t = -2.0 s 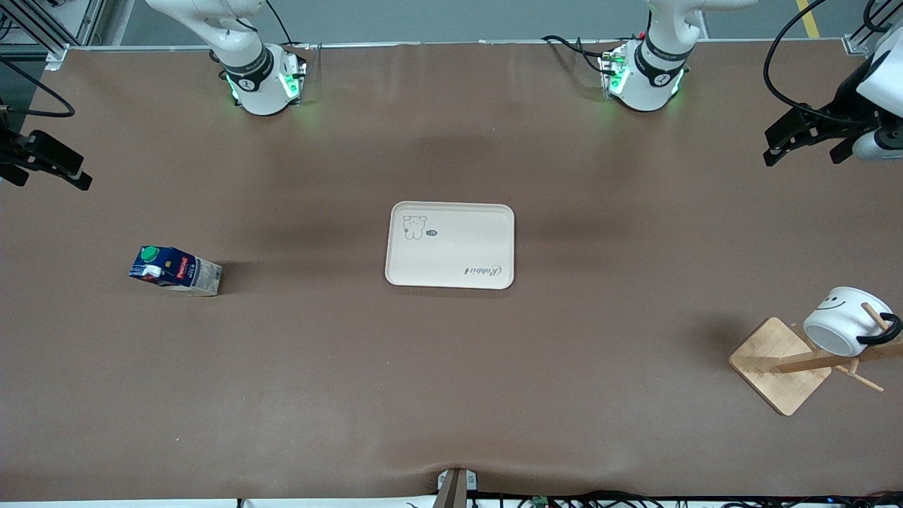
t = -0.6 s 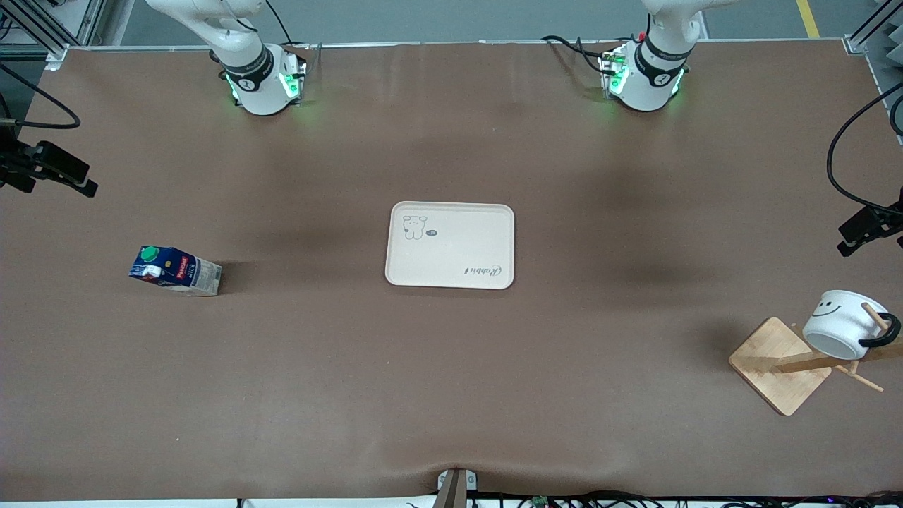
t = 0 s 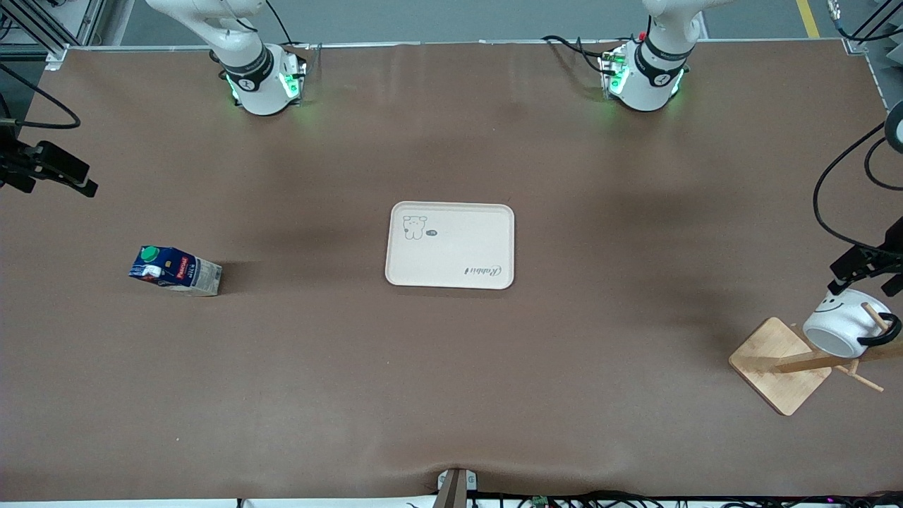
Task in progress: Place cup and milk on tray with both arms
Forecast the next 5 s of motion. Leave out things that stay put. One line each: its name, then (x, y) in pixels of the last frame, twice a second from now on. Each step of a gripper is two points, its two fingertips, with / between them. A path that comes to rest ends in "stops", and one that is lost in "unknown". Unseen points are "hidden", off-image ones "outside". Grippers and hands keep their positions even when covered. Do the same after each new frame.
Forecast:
white smiley mug: (847, 323) (847, 326) (847, 335) (842, 338) (830, 327) (811, 306) (762, 296) (673, 286) (590, 274) hidden hidden
robot's left gripper: (834, 293)/(884, 294) (820, 313)/(864, 314) (812, 322)/(834, 323) (808, 325)/(813, 326) (799, 314)/(804, 315) (783, 290)/(788, 291) (739, 280)/(744, 281) (655, 272)/(659, 272) (533, 250)/(537, 249) (483, 227)/(487, 226) (476, 214)/(479, 214)
robot's right gripper: (37, 189)/(94, 192) (41, 194)/(97, 197) (59, 209)/(112, 213) (85, 223)/(135, 227) (97, 228)/(145, 232) (103, 237)/(147, 243) (106, 240)/(149, 247) (114, 267)/(153, 275) (127, 261)/(165, 269) (137, 256)/(171, 260) (144, 258)/(165, 261)

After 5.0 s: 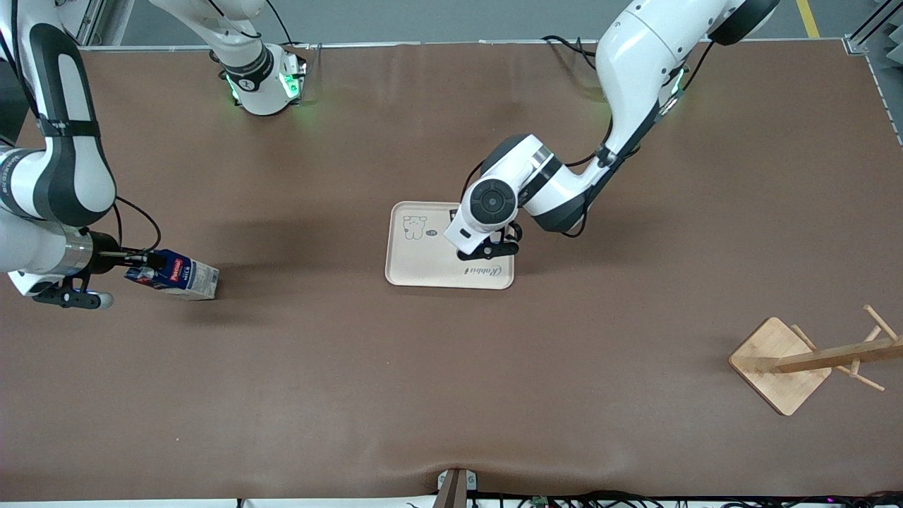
blue milk carton: (174, 274) (178, 275) (210, 262) (274, 251) (343, 237) (404, 233) (409, 228) stops
robot's left gripper: (474, 214)/(478, 214) (470, 217)/(474, 216) (470, 221)/(475, 221) (458, 232)/(489, 228) (459, 253)/(500, 247) (547, 287)/(589, 271) (614, 280)/(658, 258) (700, 254)/(754, 240) (765, 215)/(829, 209) (773, 181)/(836, 177) (766, 180)/(829, 176)
robot's right gripper: (143, 259)/(164, 262) (146, 261)/(169, 261) (177, 250)/(201, 249) (243, 237)/(266, 236) (325, 213)/(350, 214) (392, 207)/(414, 210) (396, 204)/(417, 206) (386, 204)/(421, 209) (364, 199)/(406, 207) (273, 214)/(318, 227) (145, 254)/(192, 259)

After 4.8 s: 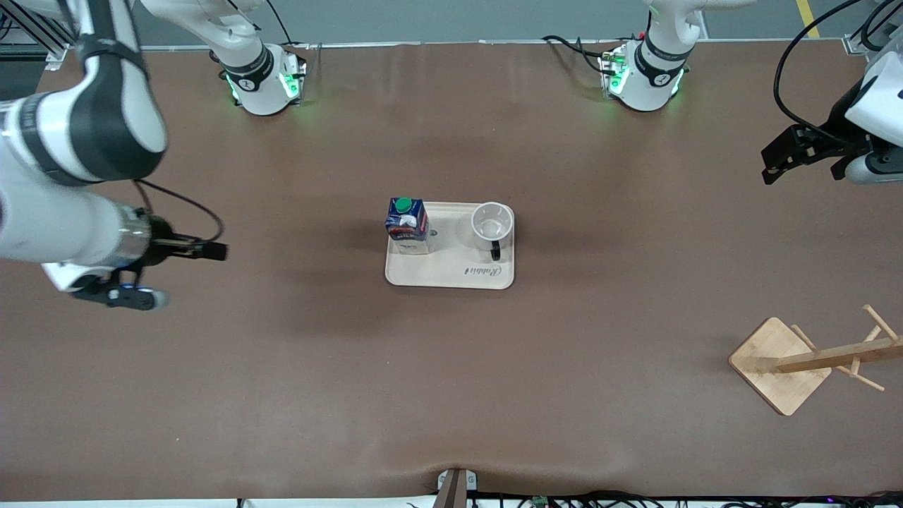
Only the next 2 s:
robot's right gripper: (180, 244)/(227, 251) (121, 261)/(169, 265) (71, 228)/(124, 232) (58, 195)/(112, 199) (55, 192)/(110, 196)

